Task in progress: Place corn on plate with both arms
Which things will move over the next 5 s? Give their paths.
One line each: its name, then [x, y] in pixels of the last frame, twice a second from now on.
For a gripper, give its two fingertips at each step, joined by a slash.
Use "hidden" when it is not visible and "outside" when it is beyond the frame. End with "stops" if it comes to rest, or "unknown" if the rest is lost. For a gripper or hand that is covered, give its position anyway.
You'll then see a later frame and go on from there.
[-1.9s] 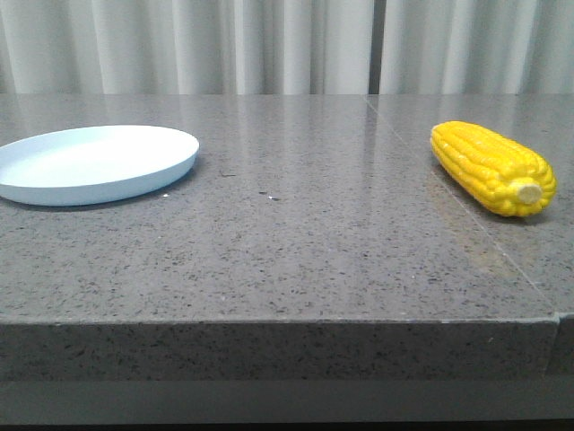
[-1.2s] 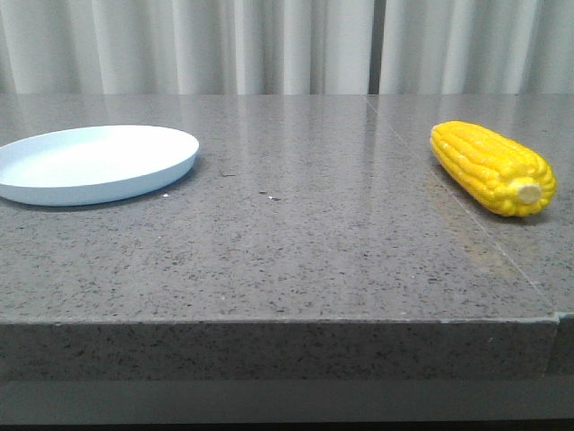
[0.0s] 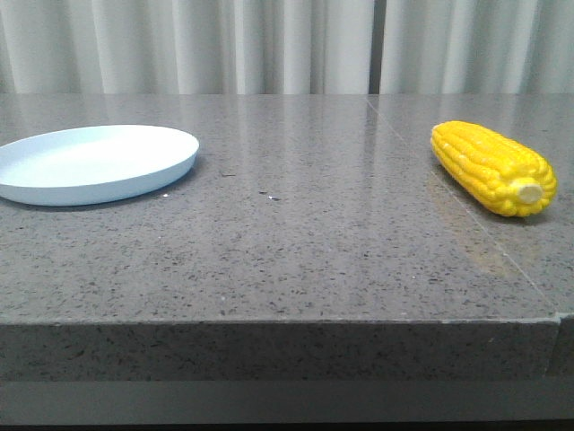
light blue plate: [94, 164] [94, 164] [94, 164] [94, 164] [94, 164] [94, 164] [110, 143] [196, 155] [252, 177] stops
robot's left gripper: outside outside outside outside outside/[28, 150] outside/[8, 149] [23, 100]/[26, 100] [159, 74]/[161, 74] [163, 115]/[184, 114] outside outside

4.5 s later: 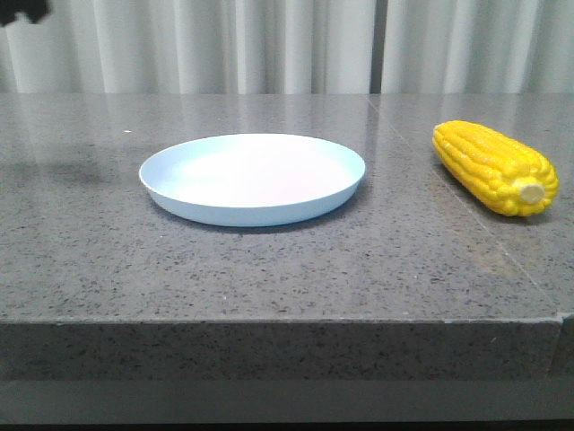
yellow corn cob: [494, 168] [494, 168] [494, 168] [494, 168] [494, 168] [463, 162] [388, 149] [313, 135] [284, 149] [277, 160] [275, 162]
robot's right gripper: outside outside outside outside [466, 147]/[545, 166] [465, 187]/[519, 199] [435, 140]/[479, 151] [290, 112]/[337, 114] [255, 176]/[302, 175] [247, 176]/[309, 174] [248, 116]/[313, 120]

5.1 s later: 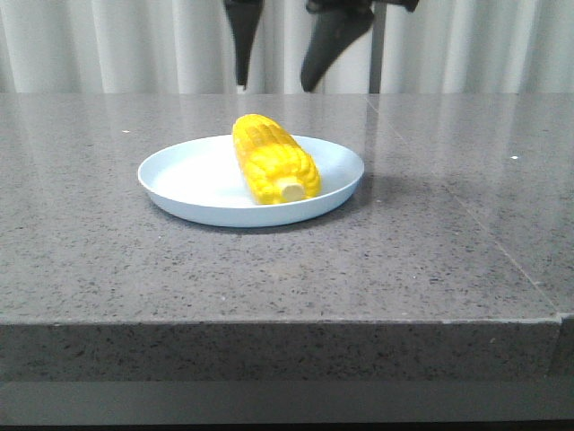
robot's right gripper: [256, 101]/[308, 105] [301, 86]/[301, 86] outside outside outside outside stops

